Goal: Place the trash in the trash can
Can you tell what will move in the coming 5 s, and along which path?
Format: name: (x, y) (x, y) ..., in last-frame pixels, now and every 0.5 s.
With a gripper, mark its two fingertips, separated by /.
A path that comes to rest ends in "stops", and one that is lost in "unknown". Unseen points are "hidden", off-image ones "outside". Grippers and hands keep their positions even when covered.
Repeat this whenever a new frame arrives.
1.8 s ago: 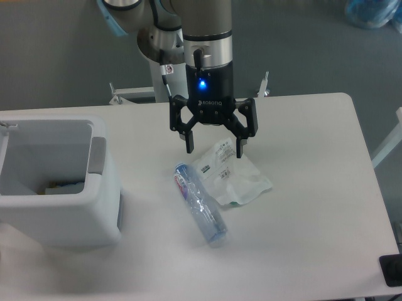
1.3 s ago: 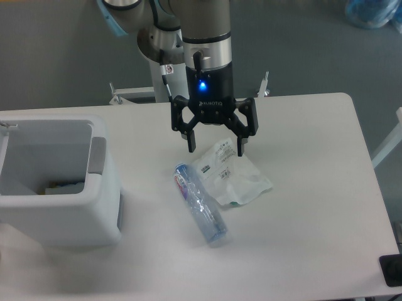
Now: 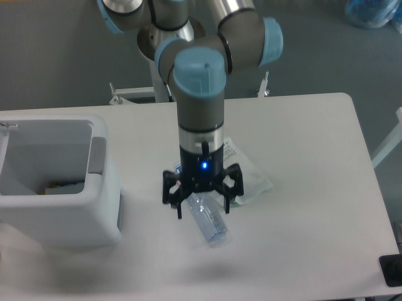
gripper: (229, 208)/(186, 214) (226, 226)/(187, 233) (227, 232)/(191, 241) (230, 229)/(195, 238) (237, 222)/(204, 232) (235, 222)/(202, 232) (233, 222)/(201, 232) (233, 225)/(201, 235) (233, 227)/(202, 236) (232, 227)/(203, 236) (230, 227)/(204, 235)

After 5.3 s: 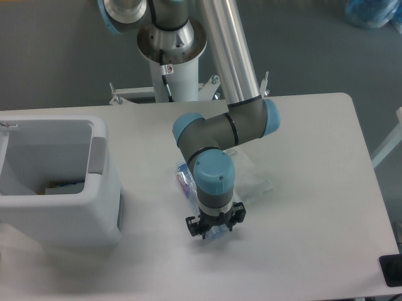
clear plastic bottle: (201, 202) (201, 202) (201, 202) (209, 208) (207, 211) (187, 206) (134, 185) (71, 160) (30, 158) (18, 163) (58, 176)
gripper: (229, 228)/(205, 235) (228, 227)/(204, 235) (228, 228)/(206, 235) (235, 230)/(210, 237) (256, 246)/(224, 256) (237, 240)/(196, 244) (184, 200)/(136, 200) (95, 173)/(43, 166) (42, 178)/outside (27, 188)/outside (33, 184)/outside

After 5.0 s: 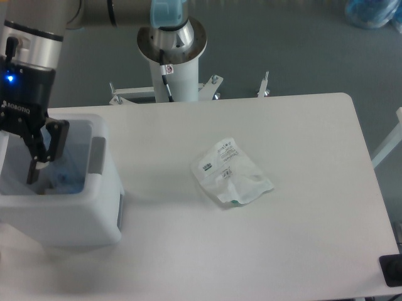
clear plastic bottle: (58, 176) (45, 190) stops
gripper: (33, 184)/outside (88, 165)/(28, 153) (235, 194)/(185, 196) (264, 219)/(222, 207) (263, 216)/(236, 192) (246, 217)/(221, 194) (244, 214)/(218, 194) (267, 175)/(235, 163) (274, 165)/(243, 156) (269, 170)/(238, 163) (275, 174)/(244, 167)

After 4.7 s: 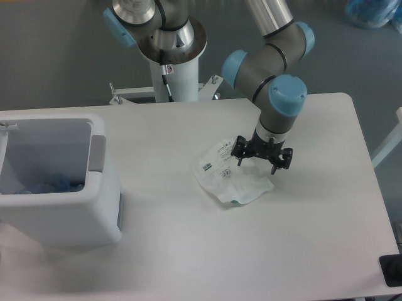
white plastic wrapper: (231, 174) (231, 174) (231, 174) (231, 173) (232, 176) (233, 178) (251, 190) (265, 192) (232, 176) (156, 150) (78, 137)
gripper: (270, 171)/(239, 163) (273, 175)/(242, 167) (267, 175)/(238, 166) (260, 174)/(238, 166) (252, 171)/(243, 168) (250, 168)/(248, 168) (260, 175)/(259, 174) (277, 171)/(275, 171) (256, 151)/(255, 151) (180, 131)/(178, 130) (111, 119)/(109, 118)

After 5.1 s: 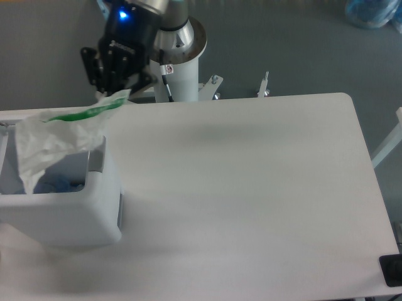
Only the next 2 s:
white plastic wrapper: (61, 135) (39, 129) (54, 154) (67, 185) (70, 193)
gripper: (102, 117)/(101, 117) (81, 111)/(79, 110) (82, 119)/(80, 118) (98, 125)/(68, 107) (145, 139)/(101, 119)

